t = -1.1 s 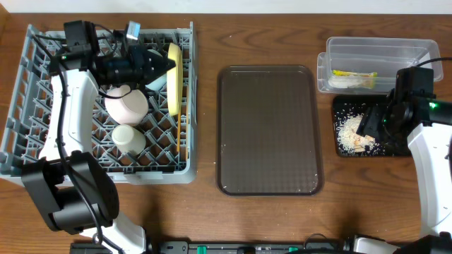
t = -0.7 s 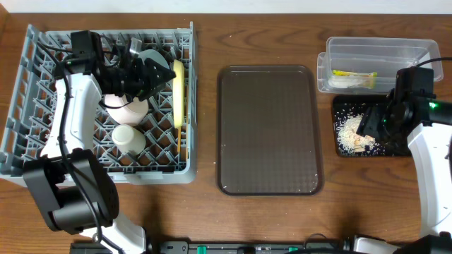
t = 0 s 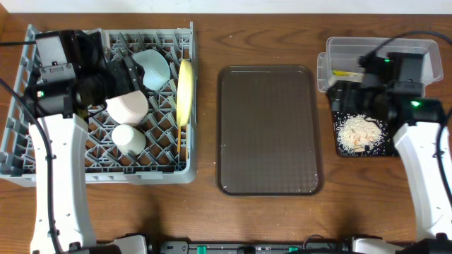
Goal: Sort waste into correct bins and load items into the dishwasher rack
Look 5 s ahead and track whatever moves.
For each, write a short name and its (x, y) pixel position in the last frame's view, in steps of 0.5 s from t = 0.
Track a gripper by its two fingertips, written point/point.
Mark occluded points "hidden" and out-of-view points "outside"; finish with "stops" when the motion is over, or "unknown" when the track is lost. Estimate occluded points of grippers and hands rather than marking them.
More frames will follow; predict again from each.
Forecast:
left gripper: (131, 59)/(143, 86) (138, 96)/(144, 124) (127, 135)/(142, 154) (106, 164)/(139, 161) (106, 164)/(139, 161) (106, 164)/(139, 161) (106, 164)/(139, 161) (106, 164)/(139, 161) (106, 164)/(139, 161) (103, 163)/(141, 161) (103, 161)/(152, 153)
right gripper: (332, 109)/(332, 85) (311, 125)/(310, 100) (325, 135)/(336, 113) (337, 140)/(370, 128) (337, 144)/(369, 131) (340, 139)/(382, 138) (335, 146)/(383, 143) (333, 148)/(379, 144) stops

